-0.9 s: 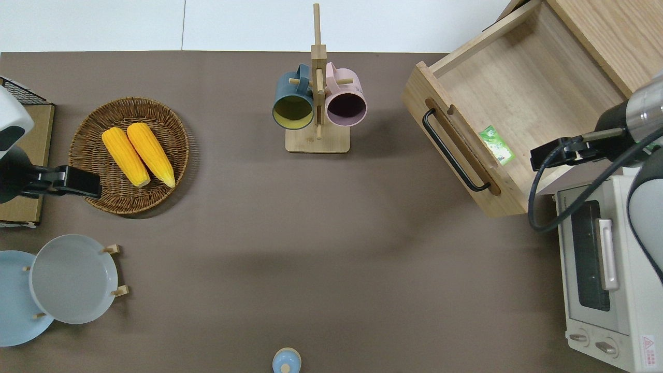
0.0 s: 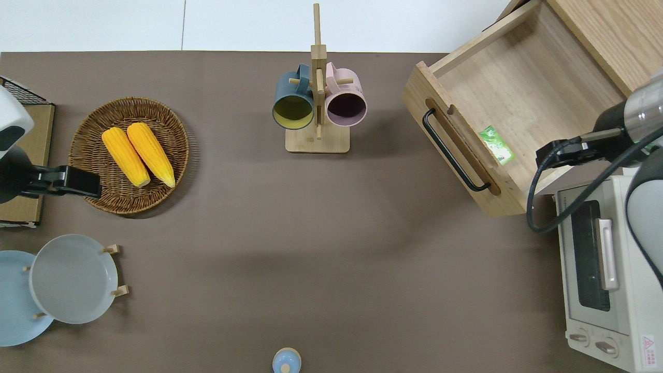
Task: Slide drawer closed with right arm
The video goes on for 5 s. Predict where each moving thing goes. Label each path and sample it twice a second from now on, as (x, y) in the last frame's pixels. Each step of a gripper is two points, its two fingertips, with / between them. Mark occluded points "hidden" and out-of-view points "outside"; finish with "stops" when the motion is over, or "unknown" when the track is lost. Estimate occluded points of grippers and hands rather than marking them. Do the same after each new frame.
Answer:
wooden drawer with black handle: (516, 108) (516, 108) (516, 108) (516, 108) (516, 108) (516, 107) (524, 103) (534, 97) (552, 84) (571, 71) (590, 59)
right gripper: (537, 152)/(539, 167) (547, 147)/(550, 164) (523, 152)/(527, 165) (466, 163)/(471, 172) (463, 149)/(469, 158) (461, 135)/(468, 144) (470, 127)/(477, 136) (480, 119)/(487, 129) (501, 106)/(508, 115) (521, 93)/(529, 102) (543, 79)/(551, 88)

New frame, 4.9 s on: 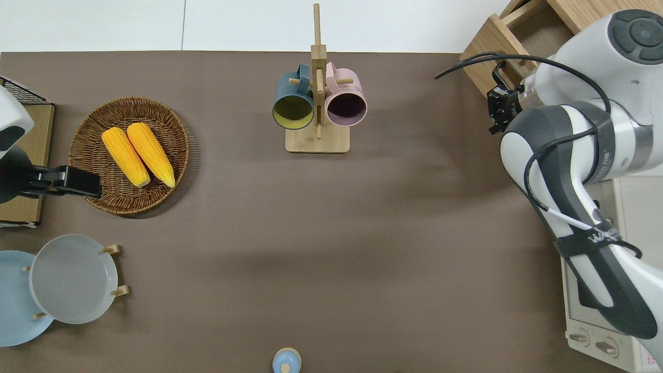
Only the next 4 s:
wooden drawer with black handle: (584, 62) (605, 49) (617, 40) stops
right gripper: (537, 83)/(544, 92) (562, 69)/(569, 78) (577, 60)/(584, 69) (576, 60)/(583, 69) (571, 64)/(579, 74) (557, 84)/(563, 94) (547, 111)/(551, 122) (533, 124)/(535, 138) (516, 126)/(517, 142)

